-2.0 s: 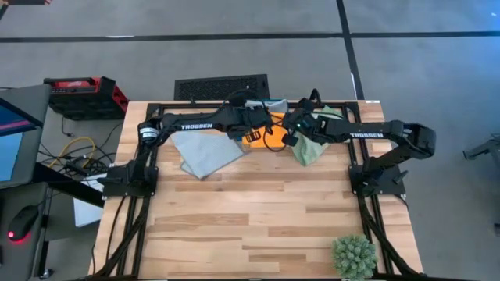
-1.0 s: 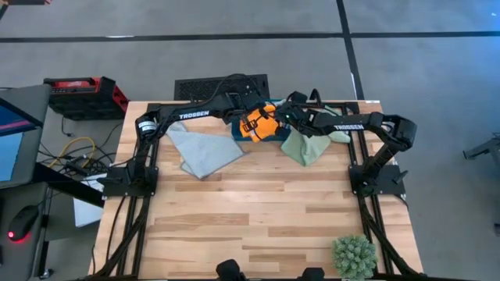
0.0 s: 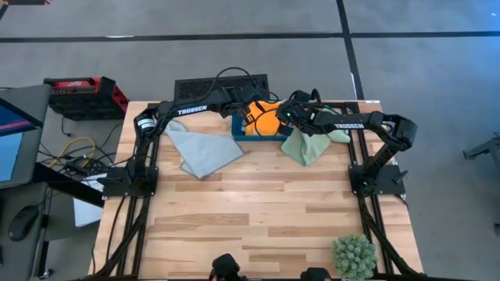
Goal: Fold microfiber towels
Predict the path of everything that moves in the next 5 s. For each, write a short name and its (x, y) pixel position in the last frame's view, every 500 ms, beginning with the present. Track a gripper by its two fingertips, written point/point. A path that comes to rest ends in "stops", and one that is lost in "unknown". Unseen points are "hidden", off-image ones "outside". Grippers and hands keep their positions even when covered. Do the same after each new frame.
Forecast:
gray microfiber towel: (203, 149) (203, 149) (203, 149) (203, 149) (204, 151) (208, 156) (223, 179) (224, 185) (225, 191) stops
robot's left gripper: (239, 99)/(243, 106) (227, 101)/(231, 108) (211, 132)/(215, 140) (205, 157)/(210, 163) (210, 161)/(214, 168) (214, 174)/(217, 181) (228, 200)/(230, 208) (232, 218)/(234, 227) (214, 218)/(218, 226) (196, 212)/(202, 219) (191, 206)/(196, 212)
robot's right gripper: (284, 111)/(288, 103) (285, 113)/(290, 103) (273, 151)/(273, 139) (270, 163)/(270, 151) (270, 164)/(270, 152) (270, 164)/(270, 153) (275, 180)/(273, 168) (275, 205)/(271, 193) (268, 221)/(263, 211) (264, 217)/(261, 210) (263, 211)/(263, 211)

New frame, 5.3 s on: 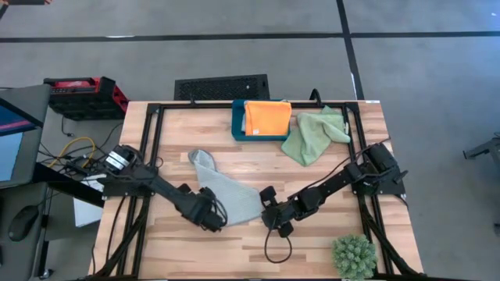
gray microfiber towel: (225, 194) (225, 194) (225, 194) (225, 193) (228, 189) (240, 183) (250, 164) (249, 146) (257, 141) (262, 140) (256, 164)
robot's left gripper: (193, 203)/(198, 209) (199, 206)/(203, 213) (199, 207)/(202, 214) (201, 211)/(201, 211) (201, 201)/(201, 201) (207, 186)/(207, 186) (199, 152)/(199, 152) (197, 129)/(197, 129) (207, 120)/(207, 120) (212, 122)/(212, 122) (210, 164)/(210, 164)
robot's right gripper: (263, 211)/(263, 211) (263, 211)/(263, 211) (264, 211)/(263, 210) (267, 201)/(267, 201) (273, 186)/(273, 186) (283, 167)/(283, 167) (296, 133)/(296, 132) (304, 114)/(304, 114) (312, 106)/(313, 106) (315, 109)/(315, 109) (306, 154)/(306, 154)

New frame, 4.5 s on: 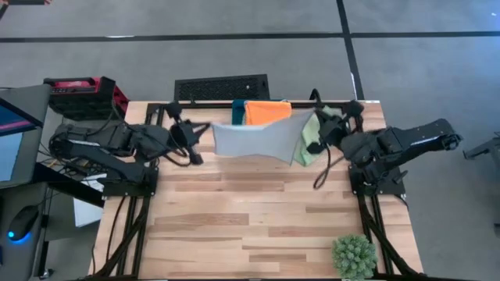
gray microfiber towel: (262, 140) (256, 164) (252, 185) (252, 196) (252, 190) (252, 182) (252, 178) stops
robot's left gripper: (212, 122)/(212, 122) (210, 164)/(210, 164) (208, 206)/(208, 206) (207, 235)/(207, 235) (209, 206)/(209, 206) (210, 176)/(210, 176) (211, 165)/(211, 165) (210, 159)/(212, 161) (208, 160)/(213, 166) (213, 192)/(215, 199) (213, 193)/(213, 200)
robot's right gripper: (315, 109)/(315, 109) (306, 154)/(306, 154) (300, 203)/(300, 202) (295, 229)/(295, 229) (295, 197)/(295, 196) (294, 166)/(294, 166) (294, 156)/(295, 156) (295, 156)/(296, 154) (290, 155)/(293, 151) (287, 164)/(289, 158) (285, 178)/(286, 172)

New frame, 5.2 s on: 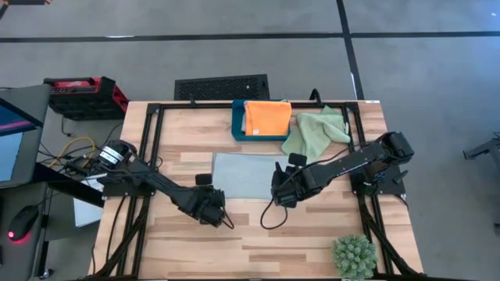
gray microfiber towel: (252, 176) (252, 176) (252, 176) (255, 177) (266, 177) (274, 177) stops
robot's left gripper: (213, 192)/(214, 198) (214, 190)/(215, 196) (213, 192)/(214, 195) (223, 191)/(224, 191) (253, 177)/(253, 177) (280, 175)/(280, 175) (292, 172)/(292, 172) (294, 174)/(294, 177) (296, 173)/(295, 181) (277, 182)/(275, 190) (267, 184)/(265, 192)
robot's right gripper: (284, 179)/(285, 173) (284, 179)/(286, 173) (287, 178)/(289, 172) (295, 171)/(297, 164) (301, 164)/(304, 157) (302, 163)/(305, 157) (305, 163)/(308, 156) (305, 163)/(307, 156) (305, 163)/(308, 156) (307, 172)/(309, 165) (300, 200)/(300, 193)

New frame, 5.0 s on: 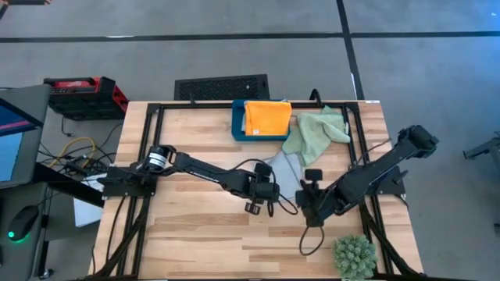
robot's left gripper: (267, 184)/(265, 192) (261, 167)/(260, 175) (251, 173)/(250, 180) (245, 181)/(245, 189) (242, 186)/(241, 194) (247, 181)/(245, 189) (242, 180)/(241, 188) (239, 182)/(238, 190) (239, 179)/(239, 187) (230, 167)/(231, 176) (226, 168)/(227, 177)
robot's right gripper: (300, 200)/(300, 193) (284, 202)/(285, 195) (286, 196)/(287, 190) (287, 188)/(288, 182) (295, 186)/(294, 180) (294, 195)/(292, 189) (290, 188)/(288, 182) stops

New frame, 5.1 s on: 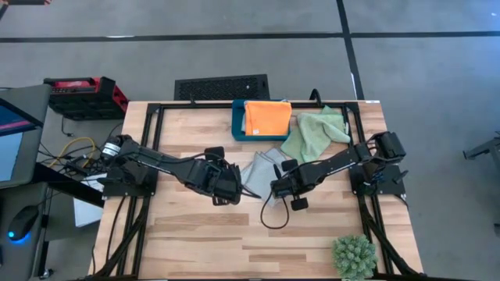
robot's left gripper: (226, 168)/(227, 177) (226, 168)/(227, 177) (226, 169)/(227, 177) (220, 168)/(221, 176) (206, 169)/(207, 177) (225, 186)/(225, 195) (236, 187)/(234, 194) (238, 184)/(236, 192) (241, 184)/(239, 192) (245, 181)/(243, 189) (251, 181)/(249, 188)
robot's right gripper: (289, 186)/(289, 185) (297, 173)/(297, 173) (301, 170)/(300, 169) (300, 182)/(300, 176) (301, 199)/(302, 192) (290, 219)/(289, 212) (281, 214)/(281, 207) (282, 207)/(283, 197) (284, 200)/(286, 191) (284, 200)/(286, 192) (285, 195)/(285, 194)

